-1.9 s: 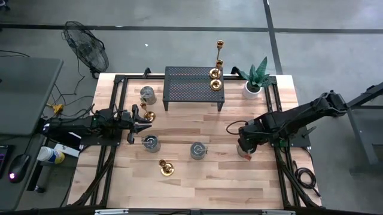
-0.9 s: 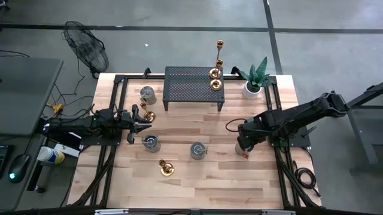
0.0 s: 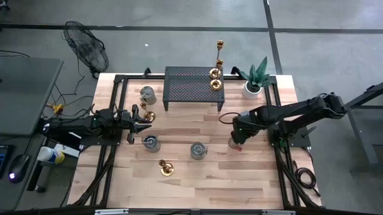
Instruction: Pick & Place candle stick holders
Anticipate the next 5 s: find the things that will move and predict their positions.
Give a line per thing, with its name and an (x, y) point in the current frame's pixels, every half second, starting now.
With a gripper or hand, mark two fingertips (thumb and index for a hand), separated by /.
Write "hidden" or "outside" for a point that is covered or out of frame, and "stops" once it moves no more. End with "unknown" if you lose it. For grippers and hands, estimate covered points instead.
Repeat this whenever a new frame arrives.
grey glass mug: (235, 143) (224, 140) (205, 133) (192, 127) stops
robot's right gripper: (244, 135)/(244, 135) (232, 132)/(232, 132) (211, 124)/(211, 124) (195, 118)/(195, 118) (204, 119)/(204, 119) (217, 121)/(218, 118) (230, 119)/(232, 116) (236, 122)/(237, 118) (237, 123)/(237, 119) (239, 122)/(239, 118) (243, 122)/(243, 117)

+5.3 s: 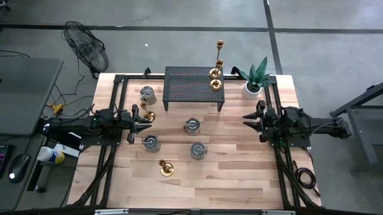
robot's left gripper: (152, 123)/(152, 126) (152, 123)/(152, 126) (152, 123)/(152, 126) (152, 123)/(152, 126) (152, 123)/(152, 126) (152, 123)/(152, 126) (151, 117)/(151, 120) (140, 102)/(142, 107) (140, 100)/(145, 108) (142, 102)/(147, 109) (144, 102)/(148, 110)

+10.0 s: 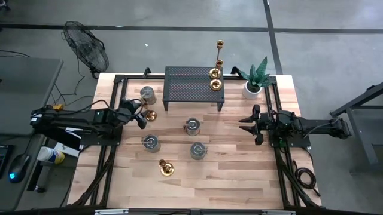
short gold candlestick holder: (148, 112) (148, 112) (148, 112) (148, 112) (148, 112) (148, 108) (148, 102) (149, 96) (163, 88) (178, 79) (190, 69)
robot's left gripper: (143, 103)/(149, 110) (145, 105)/(150, 111) (146, 105)/(152, 110) (148, 107)/(151, 110) (149, 108)/(150, 109) (150, 107)/(151, 107) (149, 101)/(150, 101) (149, 91)/(150, 91) (164, 82)/(164, 83) (182, 74)/(182, 74) (192, 64)/(192, 64)

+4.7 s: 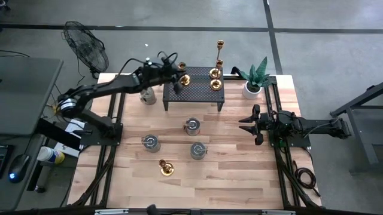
short gold candlestick holder: (184, 75) (193, 67) (198, 66) (201, 69) stops
human hand: outside outside (169, 214)/(167, 213) (166, 214)/(169, 211) (164, 214)/(168, 210) (165, 214)/(166, 210) (166, 214)/(166, 208) (166, 214)/(166, 205) (166, 214)/(165, 203) stops
robot's left gripper: (186, 70)/(186, 71) (196, 63)/(196, 63) (200, 62)/(200, 63) (203, 65)/(204, 66) (203, 65)/(203, 65) (202, 63)/(202, 64) (203, 67)/(203, 68) (204, 66)/(204, 67) (204, 66)/(204, 66) stops

